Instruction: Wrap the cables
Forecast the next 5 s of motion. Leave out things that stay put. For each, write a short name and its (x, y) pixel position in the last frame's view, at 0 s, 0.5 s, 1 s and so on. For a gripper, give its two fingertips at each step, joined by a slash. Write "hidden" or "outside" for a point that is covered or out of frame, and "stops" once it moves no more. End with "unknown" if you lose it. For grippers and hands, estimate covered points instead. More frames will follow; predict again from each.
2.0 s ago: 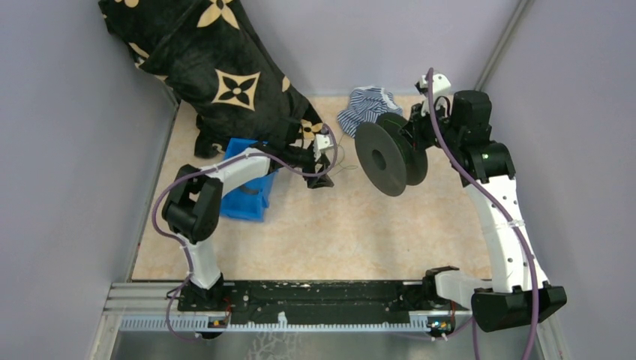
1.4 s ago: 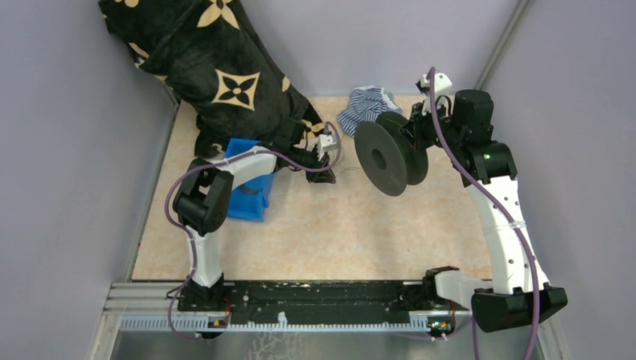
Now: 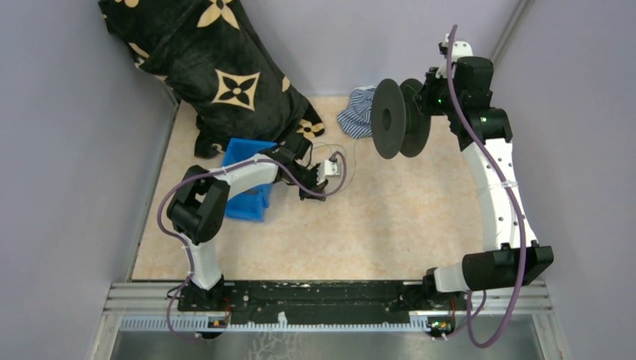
dark grey spool: (400, 118) (408, 116) (413, 121) (415, 129) (417, 136) (416, 144) (413, 154) (410, 162) (404, 163) (395, 161) (394, 147)
thin green cable: (343, 158) (348, 167) (368, 173) (375, 179) (372, 187) (369, 191) (368, 190) (368, 188) (361, 186) (351, 187) (350, 189)
robot's left gripper: (326, 200)/(326, 200) (336, 221)/(336, 221) (356, 223)/(356, 223) (385, 191)/(385, 191) (395, 182)/(395, 182) (398, 179)/(398, 179) (394, 149)/(394, 149) (382, 126)/(382, 126) (367, 112)/(367, 112) (355, 128)/(355, 128) (350, 144)/(350, 144)
robot's right gripper: (416, 97)/(417, 97) (425, 89)/(426, 89) (430, 100)/(430, 100) (429, 115)/(430, 115) (430, 121)/(431, 121) (430, 125)/(430, 125) (426, 136)/(427, 136) (420, 142)/(421, 142) (412, 147)/(412, 147) (403, 146)/(403, 145) (405, 125)/(406, 124)

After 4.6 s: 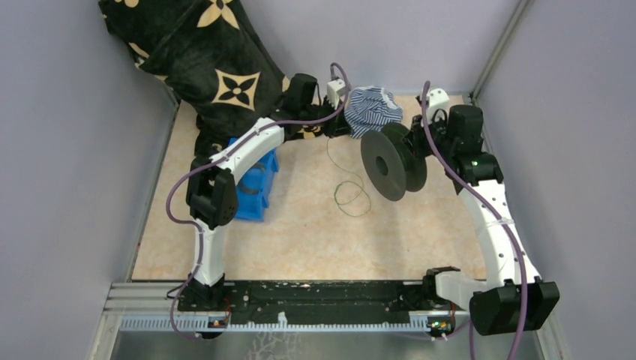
dark grey spool: (394, 161) (394, 146) (397, 143) (399, 143) (399, 139) (393, 138) (387, 136) (383, 137) (384, 134) (394, 122) (408, 109)
thin green cable: (349, 187) (352, 191) (361, 199) (360, 195) (360, 177) (361, 176) (362, 177) (362, 176) (361, 179) (357, 184) (356, 187)
robot's left gripper: (353, 131)/(353, 131) (351, 144)/(351, 145) (346, 146)/(352, 156) (330, 148)/(340, 163) (331, 159)/(340, 172) (343, 165)/(345, 181) (353, 173)/(353, 189) (360, 183)/(360, 197) (363, 189)/(363, 193) (353, 203)/(353, 203) (347, 210)/(347, 210)
robot's right gripper: (403, 138)/(404, 138) (405, 124)/(406, 124) (409, 122)/(410, 121) (411, 122)/(412, 121) (412, 116)/(413, 116) (408, 108)/(408, 108) (399, 110)/(399, 110) (395, 111)/(396, 111) (396, 110)/(397, 110) (410, 96)/(410, 96) (428, 86)/(429, 86)

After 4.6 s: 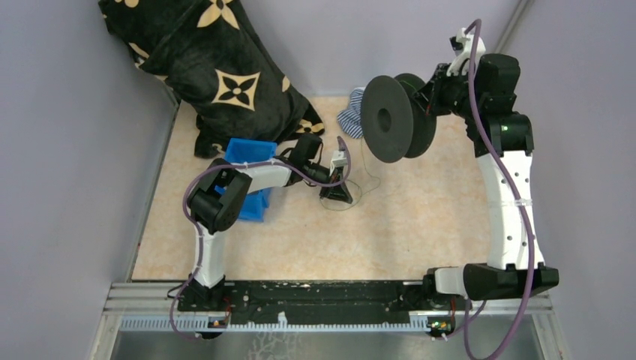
dark grey spool: (399, 117) (411, 106) (418, 113) (421, 128) (418, 144) (412, 157) (404, 168) (397, 167) (394, 160) (392, 158) (390, 156)
thin green cable: (356, 185) (356, 188) (375, 194) (392, 180) (380, 152) (364, 136) (347, 131) (336, 139) (335, 149) (334, 157) (334, 165)
robot's left gripper: (352, 202)/(352, 202) (347, 213)/(347, 213) (360, 230)/(360, 230) (386, 201)/(386, 201) (389, 153)/(389, 153) (378, 120)/(378, 120) (358, 98)/(358, 98) (346, 105)/(346, 105) (347, 123)/(347, 123) (349, 135)/(349, 135) (349, 139)/(349, 139)
robot's right gripper: (415, 93)/(416, 93) (430, 85)/(431, 85) (437, 96)/(438, 96) (438, 113)/(439, 113) (433, 124)/(434, 124) (427, 140)/(427, 140) (412, 148)/(413, 148) (405, 146)/(406, 146) (405, 134)/(406, 133) stops

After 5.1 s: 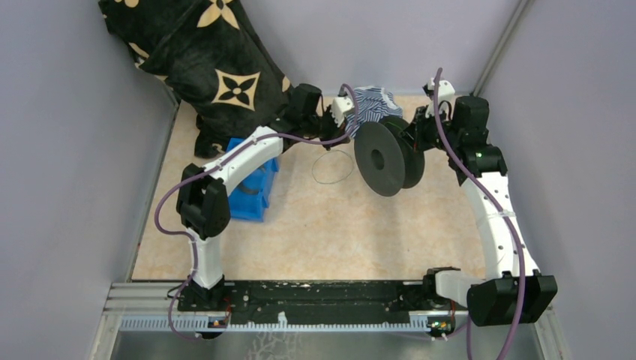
dark grey spool: (390, 156) (389, 156) (389, 155) (389, 154) (389, 152) (389, 150) (389, 145) (389, 140) (389, 135) (382, 133) (382, 131)
thin green cable: (333, 165) (333, 167) (333, 168) (334, 169) (334, 170) (334, 171) (345, 176) (359, 182) (373, 188) (360, 184) (368, 184)
robot's left gripper: (349, 140)/(349, 140) (349, 141)/(349, 141) (349, 144)/(349, 144) (349, 144)/(349, 144) (348, 145)/(348, 145) (348, 146)/(348, 146) (346, 155)/(347, 157) (339, 161)/(344, 172) (341, 162)/(345, 176) (340, 166)/(346, 178) (339, 173)/(347, 182)
robot's right gripper: (401, 132)/(401, 132) (401, 132)/(401, 131) (401, 131)/(401, 131) (400, 131)/(401, 131) (400, 131)/(401, 131) (401, 129)/(401, 129) (405, 118)/(405, 118) (407, 116)/(408, 116) (403, 111)/(404, 111) (396, 109)/(397, 109) (397, 106)/(397, 106)

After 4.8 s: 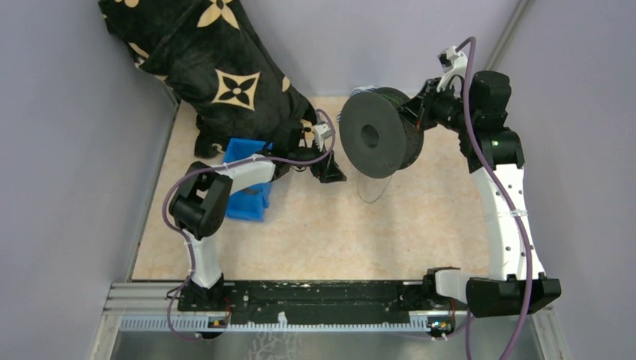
dark grey spool: (382, 131) (382, 131) (382, 130) (389, 123) (404, 111) (416, 105) (415, 108) (412, 122) (406, 137) (399, 152) (392, 167)
thin green cable: (371, 184) (363, 183) (364, 182) (365, 182) (365, 188) (370, 192) (381, 186) (386, 162) (371, 133) (351, 103) (334, 81)
robot's left gripper: (339, 168)/(346, 178) (343, 183)/(352, 188) (349, 185)/(355, 187) (355, 189)/(355, 189) (341, 208)/(341, 208) (334, 222)/(334, 222) (346, 213)/(346, 213) (363, 167)/(363, 167) (345, 106)/(345, 106) (327, 56)/(327, 56) (317, 40)/(317, 40)
robot's right gripper: (397, 107)/(397, 107) (397, 106)/(397, 106) (397, 105)/(397, 105) (401, 103)/(402, 102) (424, 89)/(425, 89) (431, 88)/(432, 88) (430, 88)/(430, 88) (422, 106)/(423, 106) (419, 117)/(419, 117) (410, 133)/(410, 133) (397, 146)/(398, 146)

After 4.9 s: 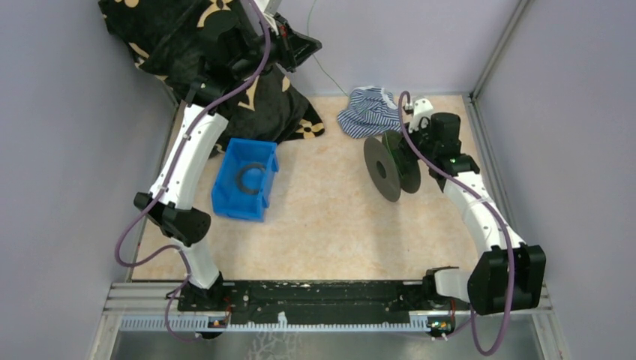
dark grey spool: (393, 165) (385, 177) (373, 187) (368, 176) (366, 164) (370, 135) (379, 114) (392, 109) (405, 112) (407, 119) (404, 133)
thin green cable: (335, 81) (328, 84) (323, 93) (317, 107) (313, 129) (316, 137) (331, 150) (349, 157) (363, 157) (392, 165) (403, 147)
robot's left gripper: (319, 43)/(319, 43) (300, 31)/(300, 31) (305, 47)/(305, 47) (306, 73)/(306, 73) (298, 101)/(298, 101) (303, 131)/(303, 131) (323, 158)/(323, 158) (338, 187)/(338, 187) (335, 184)/(335, 184) (376, 184)/(376, 184) (393, 166)/(393, 166)
robot's right gripper: (399, 144)/(399, 144) (391, 155)/(392, 154) (373, 164)/(374, 164) (370, 153)/(370, 152) (370, 139)/(370, 139) (374, 107)/(375, 106) (396, 91)/(397, 91) (417, 85)/(418, 85) (424, 95)/(425, 95) (425, 103)/(426, 103) (422, 116)/(422, 116)

